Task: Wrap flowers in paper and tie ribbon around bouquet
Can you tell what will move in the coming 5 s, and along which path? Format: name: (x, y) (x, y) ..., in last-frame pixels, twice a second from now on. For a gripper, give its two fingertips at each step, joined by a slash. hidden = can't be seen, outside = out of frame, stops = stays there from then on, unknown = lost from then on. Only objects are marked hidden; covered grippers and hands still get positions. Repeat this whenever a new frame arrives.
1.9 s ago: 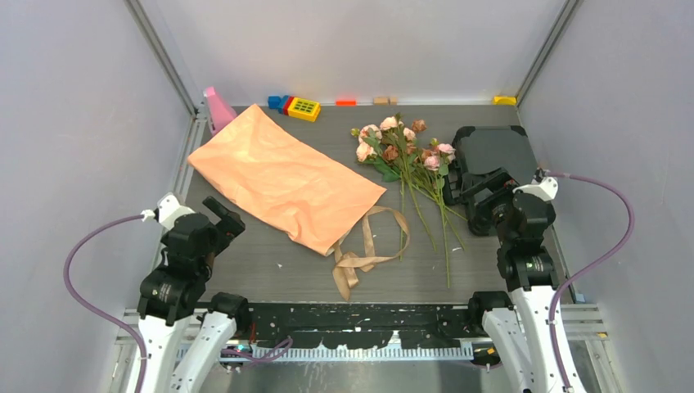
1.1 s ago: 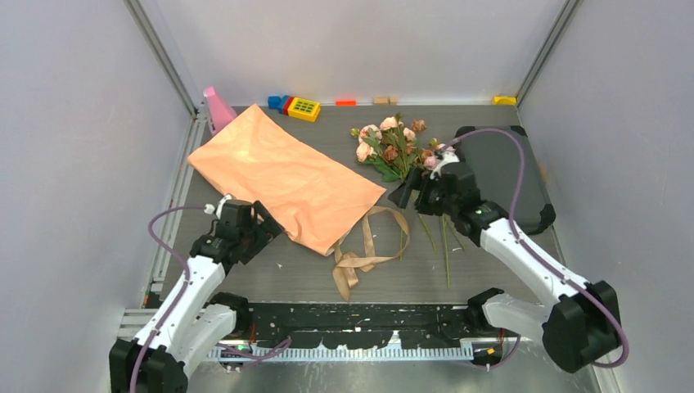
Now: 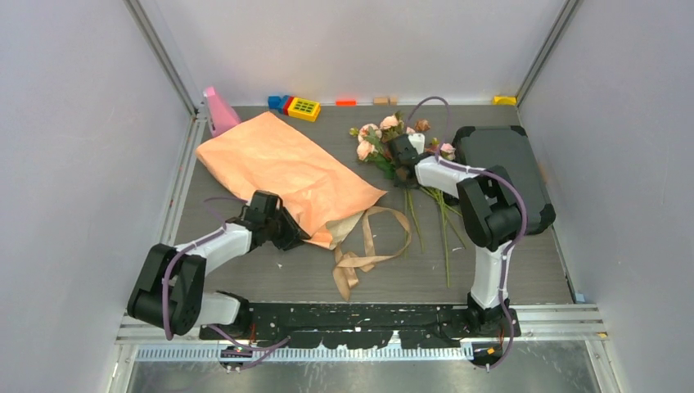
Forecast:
orange and beige wrapping paper: (287, 180) (284, 189) (279, 189) (276, 189) (276, 189) (278, 189) (291, 186) (295, 183) (296, 191) (296, 195) (299, 189)
tan ribbon: (368, 251) (362, 250) (360, 251) (357, 255) (367, 250) (421, 227) (441, 241) (447, 247) stops
slender brown rose stem: (410, 172) (427, 145) (422, 145) stops
peach rose stem: (401, 158) (430, 136) stops
pink rose stem: (442, 195) (436, 180) stops
pale peach rose stem with buds: (393, 162) (419, 136) stops
bushy brown rose stem: (428, 175) (436, 152) stops
robot's left gripper: (303, 241)/(308, 237) (287, 250)/(290, 248) (277, 248)/(280, 246) (276, 249)/(279, 247) (275, 248)/(278, 246) (275, 247)/(278, 246) (298, 241)/(299, 241) (306, 233)/(306, 233) (302, 252)/(302, 252) stops
robot's right gripper: (405, 183)/(412, 184) (415, 153)/(425, 154) (377, 193)/(403, 194) (361, 250)/(388, 249) (387, 234)/(387, 234) (485, 189)/(485, 189) (459, 212)/(490, 223) (393, 199)/(421, 207) (359, 208)/(380, 218) (376, 217)/(399, 227) (370, 225)/(370, 225)

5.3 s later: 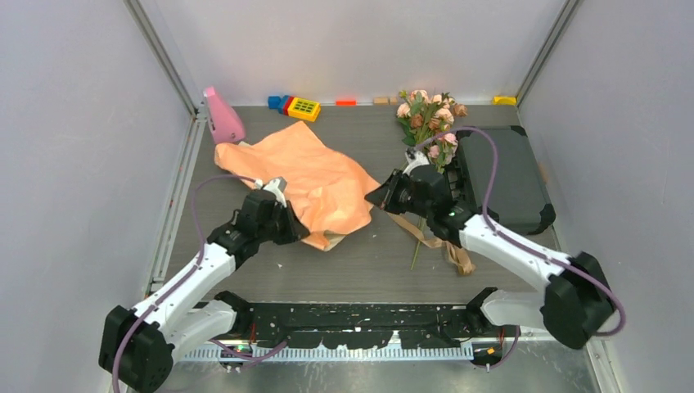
orange and beige wrapping paper: (304, 182) (368, 122) (373, 173) (354, 207) (339, 215) (329, 220) (320, 224) (323, 223) stops
slender brown rose stem: (416, 145) (416, 145) (416, 145) (416, 145) (416, 145) (416, 145) (417, 145) (420, 143) (424, 139) (429, 118) (423, 77)
robot's left gripper: (307, 231)/(308, 231) (350, 182)/(351, 182) (295, 222)/(324, 218) (239, 201)/(271, 184) (187, 202)/(217, 174) (193, 209)/(224, 184) (245, 214)/(274, 197) (272, 254)/(298, 239) (284, 254)/(306, 237) (281, 260)/(303, 243) (278, 235)/(301, 221)
robot's right gripper: (367, 198)/(367, 198) (396, 161)/(396, 161) (368, 196)/(368, 196) (331, 266)/(331, 266) (300, 286)/(300, 285) (302, 303)/(294, 274) (362, 199)/(391, 193) (404, 163)/(422, 169) (406, 168)/(417, 171) (418, 150)/(420, 151) (429, 89)/(430, 89)

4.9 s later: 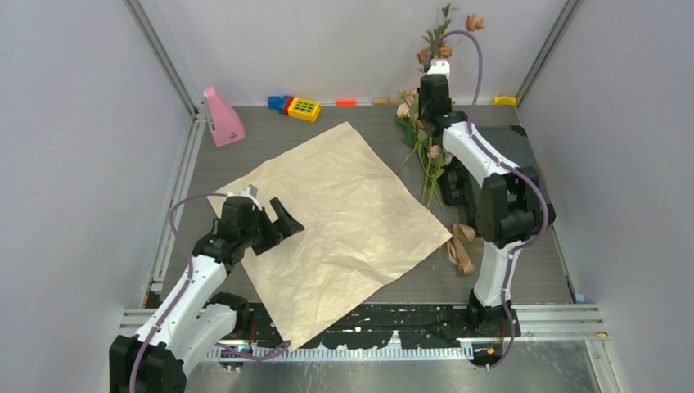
slender brown rose stem: (436, 78) (388, 95) (334, 177) (334, 177) (334, 177) (334, 177) (334, 177) (334, 177) (337, 178) stops
peach rose stem: (430, 136) (430, 136) (430, 136) (430, 135) (430, 134) (432, 107) (425, 75) (366, 89) (344, 123) (336, 165) (335, 169)
robot's right gripper: (431, 108)/(432, 108) (352, 135)/(353, 135) (324, 198)/(329, 199) (365, 149)/(391, 160) (395, 158)/(412, 167) (412, 134)/(413, 135) (443, 67)/(445, 67) (394, 85)/(396, 86) (331, 186)/(333, 186) (320, 184)/(343, 188) (421, 165)/(446, 177)

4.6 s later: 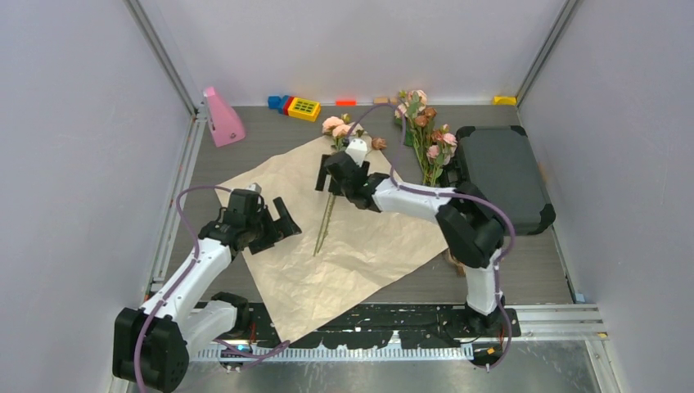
pink rose stem: (434, 182) (435, 181) (437, 174) (445, 137) (421, 114) (354, 146) (335, 157) (331, 162) (328, 166) stops
robot's right gripper: (322, 180)/(348, 183) (425, 173)/(448, 184) (428, 196)/(434, 198) (446, 156)/(448, 156) (454, 93)/(456, 93) (346, 151)/(348, 152) (324, 183)/(327, 184) (320, 172)/(341, 174) (408, 150)/(435, 161) (408, 149)/(430, 149) (412, 157)/(420, 157)

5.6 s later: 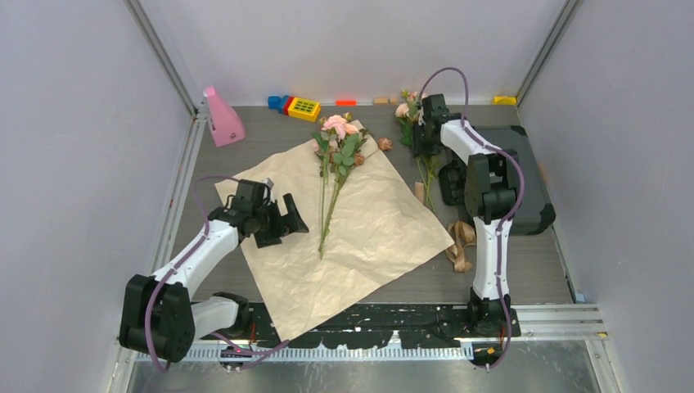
pale peach rose stem with buds: (415, 137) (415, 136) (415, 136) (427, 82) (386, 93) (347, 148) (345, 168) stops
robot's right gripper: (415, 156)/(424, 155) (409, 147)/(418, 146) (416, 155)/(416, 155) (426, 88)/(427, 87) (393, 106)/(393, 106) (339, 176)/(339, 176) (332, 181)/(349, 187) (395, 165)/(421, 175) (425, 191)/(442, 199) (430, 180)/(439, 184) (432, 173)/(433, 173)

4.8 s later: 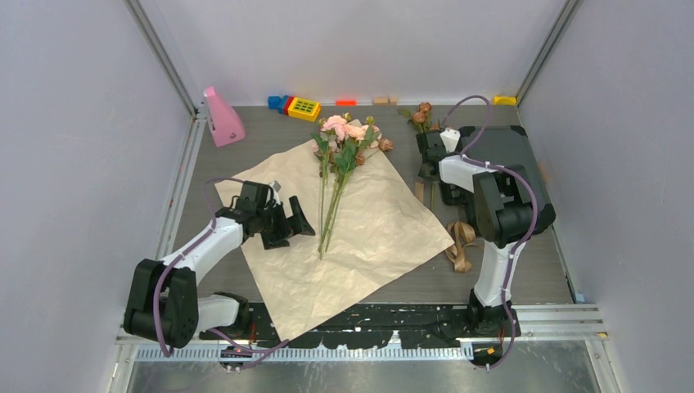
orange and beige wrapping paper: (330, 224) (330, 224) (330, 224) (330, 224) (330, 224) (330, 224) (330, 224) (329, 223) (327, 217) (326, 211) (343, 212)
slender brown rose stem: (345, 181) (345, 181) (345, 181) (345, 181) (345, 181) (345, 181) (345, 181) (345, 180) (347, 172) (345, 163) (352, 158)
peach rose stem: (340, 170) (340, 170) (340, 170) (340, 170) (340, 170) (340, 170) (340, 170) (340, 170) (340, 162) (337, 155) (342, 152)
pink rose stem: (327, 166) (327, 166) (327, 166) (327, 166) (327, 166) (327, 166) (327, 166) (328, 165) (328, 159) (328, 153) (332, 150)
pale peach rose stem with buds: (346, 167) (346, 167) (346, 167) (346, 167) (346, 167) (346, 167) (346, 167) (346, 166) (346, 160) (343, 153) (349, 150)
bushy brown rose stem: (430, 144) (428, 130) (434, 76) (355, 126) (327, 159) (326, 170) (326, 170) (327, 170) (327, 162) (327, 156) (332, 156)
robot's left gripper: (289, 243)/(314, 232) (289, 243)/(313, 231) (287, 241)/(311, 230) (285, 232)/(309, 220) (283, 233)/(307, 220) (297, 228)/(318, 214) (312, 231)/(333, 219) (314, 230)/(336, 219) (318, 219)/(341, 209) (320, 213)/(343, 203) (296, 228)/(321, 217)
robot's right gripper: (430, 175)/(437, 177) (432, 161)/(433, 161) (441, 84)/(441, 84) (335, 155)/(335, 155) (328, 195)/(331, 196) (326, 186)/(353, 194) (402, 235)/(430, 248) (411, 242)/(435, 258) (417, 207)/(429, 216) (420, 176)/(420, 176) (430, 158)/(432, 159)

